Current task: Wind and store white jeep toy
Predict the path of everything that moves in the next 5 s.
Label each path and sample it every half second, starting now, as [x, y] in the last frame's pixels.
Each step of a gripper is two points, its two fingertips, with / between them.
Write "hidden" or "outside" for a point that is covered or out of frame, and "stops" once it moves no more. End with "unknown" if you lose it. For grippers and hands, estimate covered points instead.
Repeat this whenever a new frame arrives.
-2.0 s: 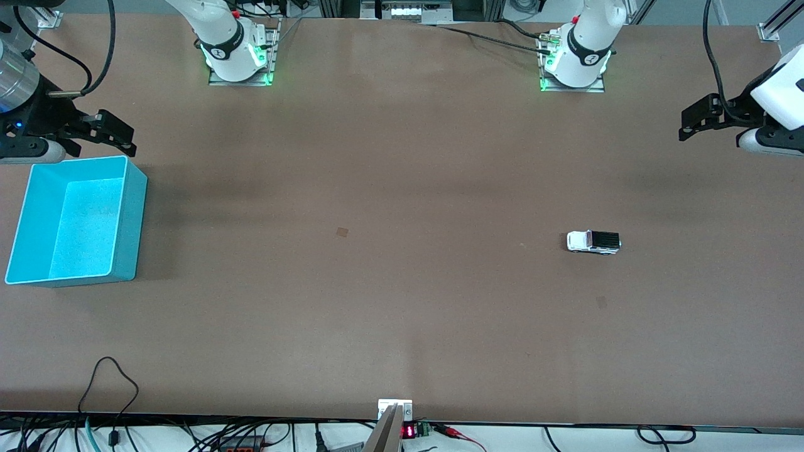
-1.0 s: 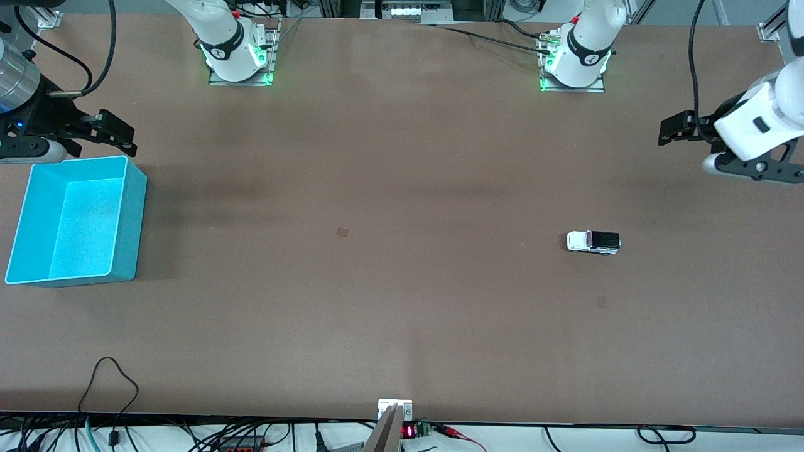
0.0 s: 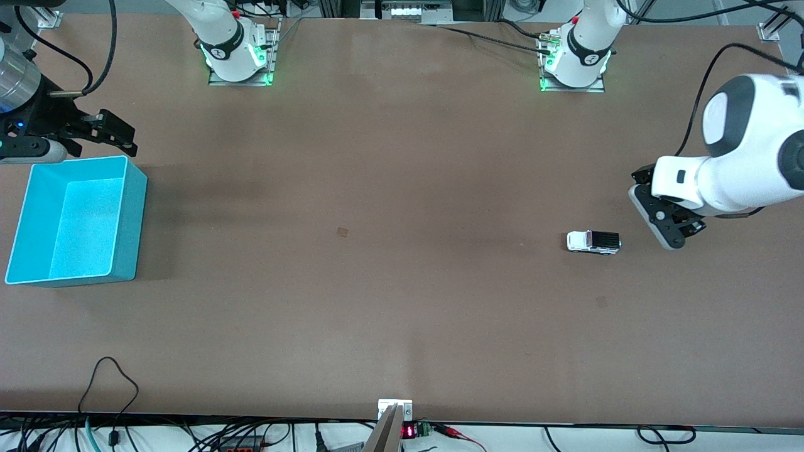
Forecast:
white toy jeep: [593, 242] [593, 242] [593, 242] [593, 242] [593, 242] [594, 242] [594, 242] [613, 242] [651, 242] [669, 242] [673, 241]
robot's left gripper: [634, 188]/[659, 223] [629, 211]/[641, 248] [608, 228]/[612, 262] [596, 224]/[598, 255] [596, 222]/[598, 252] [596, 229]/[597, 250] [597, 232]/[598, 248] [615, 232]/[617, 249] [656, 232]/[659, 249] [673, 232]/[676, 249] [677, 232]/[679, 249]

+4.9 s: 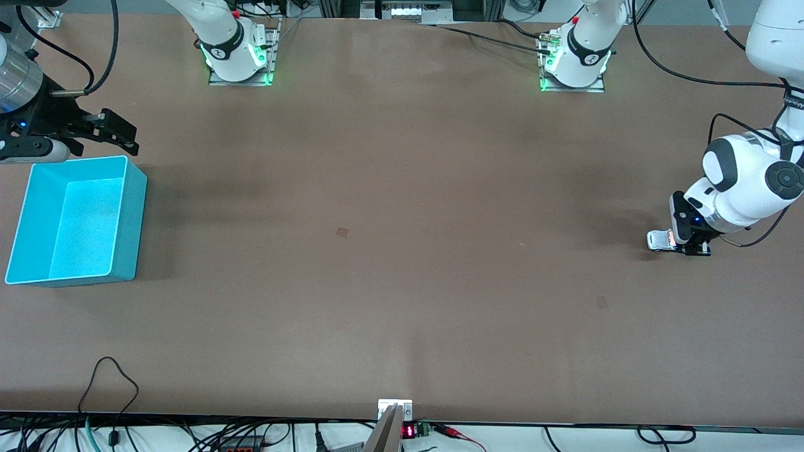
white toy jeep: [673, 242] [671, 237] [655, 235] [597, 233] [522, 230] [433, 227] [339, 223] [253, 220] [197, 218] [171, 217] [166, 217]
robot's left gripper: [676, 233]/[679, 249] [670, 219]/[673, 248] [684, 210]/[685, 244] [682, 194]/[689, 232] [644, 181]/[665, 217] [630, 159]/[672, 183] [662, 153]/[713, 160] [668, 150]/[718, 155] [667, 144]/[717, 149] stops
robot's right gripper: [83, 151]/[134, 151] [84, 151]/[134, 151] [84, 151]/[135, 151] [84, 151]/[135, 151] [85, 149]/[136, 148] [86, 149]/[136, 148] [87, 150]/[137, 149] [91, 153]/[140, 152] [126, 173]/[170, 168] [145, 200]/[178, 174] [163, 230]/[177, 196]

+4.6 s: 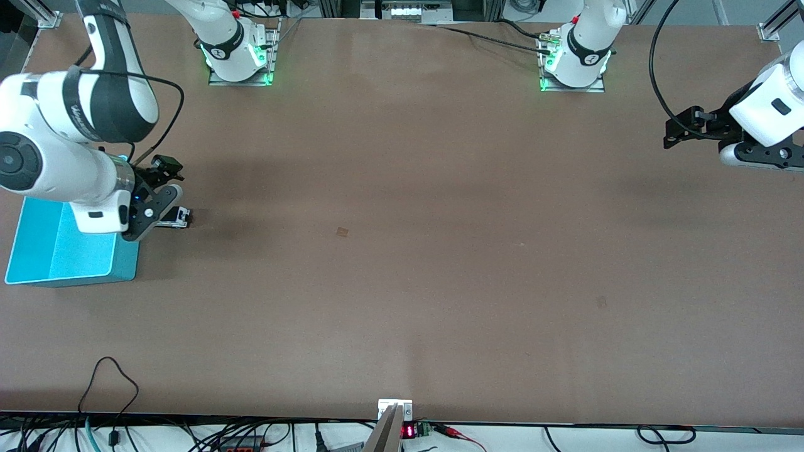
white toy jeep: [166, 217] [166, 217] [166, 217] [166, 217] [162, 221] [138, 222] [106, 222] [95, 215] [86, 208] [91, 208] [98, 209]
robot's right gripper: [150, 209]/[178, 179] [166, 233]/[177, 199] [160, 231]/[169, 200] [164, 230]/[170, 205] [163, 229]/[167, 212] [138, 243]/[148, 226] [93, 232]/[112, 220] [74, 221]/[94, 218] [74, 215]/[92, 213] [86, 214]/[103, 212] [70, 214]/[102, 211]

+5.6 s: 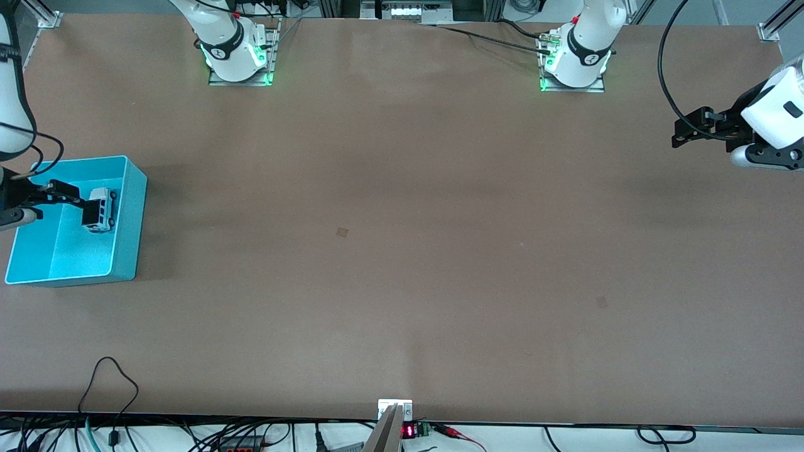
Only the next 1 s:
robot's right gripper: [43, 215]/[82, 205] [60, 207]/[105, 196] [86, 196]/[132, 187]

